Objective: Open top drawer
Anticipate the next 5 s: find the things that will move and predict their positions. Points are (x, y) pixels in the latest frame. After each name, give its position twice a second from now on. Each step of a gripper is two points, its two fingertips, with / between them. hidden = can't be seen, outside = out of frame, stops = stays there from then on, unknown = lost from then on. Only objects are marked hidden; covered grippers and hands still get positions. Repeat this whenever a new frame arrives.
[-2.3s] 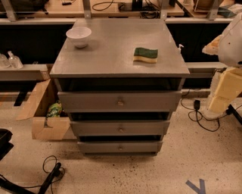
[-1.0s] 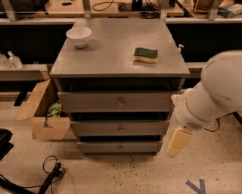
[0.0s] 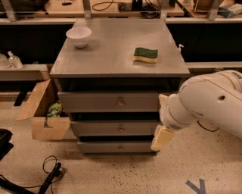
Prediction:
robot gripper with yellow fingers: (154, 149)/(160, 96) (153, 145)/(154, 96) (154, 141)/(150, 94) (156, 133)/(149, 89) (157, 127)/(149, 87) (157, 122)/(150, 87) (160, 120)/(152, 86) (162, 120)/(156, 90) (162, 117)/(159, 101) (161, 112)/(160, 106) (161, 110)/(161, 107)

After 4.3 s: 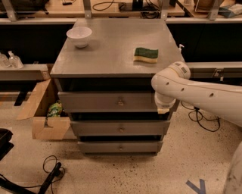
robot gripper with yellow fingers: (161, 113)/(160, 106) (161, 111)/(161, 107) (161, 110)/(161, 107) (161, 110)/(161, 107) (162, 110)/(161, 107) (162, 112)/(161, 106) (163, 118)/(160, 102) (164, 127)/(159, 92) (165, 124)/(159, 88) (166, 122)/(160, 86) (165, 122)/(161, 88)

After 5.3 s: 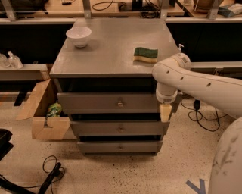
grey top drawer: (120, 94) (120, 97) (120, 99) stops
robot gripper with yellow fingers: (164, 122)/(160, 90) (163, 115)/(161, 100) (162, 111)/(161, 105) (162, 110)/(161, 105) (163, 110)/(162, 106) (163, 110)/(161, 106) (163, 110)/(161, 106) (163, 111)/(162, 106) (163, 111)/(162, 106) (164, 116)/(162, 103) (165, 130)/(160, 93)

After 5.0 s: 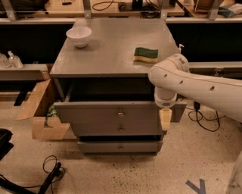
grey top drawer: (120, 101) (120, 101) (120, 101) (120, 101) (120, 104) (120, 107) (120, 109) (120, 111) (120, 114) stops
robot gripper with yellow fingers: (165, 130)/(160, 93) (165, 127)/(160, 91) (164, 126)/(160, 95) (163, 125)/(161, 102) (162, 125)/(160, 107) (162, 126)/(160, 111) (162, 128)/(161, 120) (162, 132)/(161, 125) (164, 139)/(163, 132) (164, 140)/(163, 133) (165, 142)/(164, 135)

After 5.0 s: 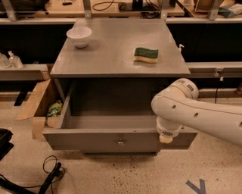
robot gripper with yellow fingers: (165, 142)/(164, 135) (165, 143)/(164, 135) (164, 147)/(163, 131) (164, 153)/(162, 126) (163, 159)/(161, 120) (163, 142)/(159, 103) (161, 120)/(158, 98) (162, 118)/(161, 108) (163, 118)/(162, 113) (160, 125)/(159, 120) (159, 131)/(158, 126)

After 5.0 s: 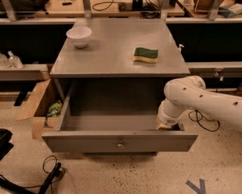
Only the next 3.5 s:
grey top drawer: (120, 117) (120, 120) (120, 124) (120, 128) (120, 130) (120, 132) (120, 133) (120, 136)
robot gripper with yellow fingers: (159, 131)/(158, 126) (160, 136)/(159, 131) (161, 142)/(160, 136) (161, 147)/(161, 142) (162, 151)/(161, 146) (163, 155)/(162, 150) (164, 157)/(163, 150) (165, 165)/(164, 135)

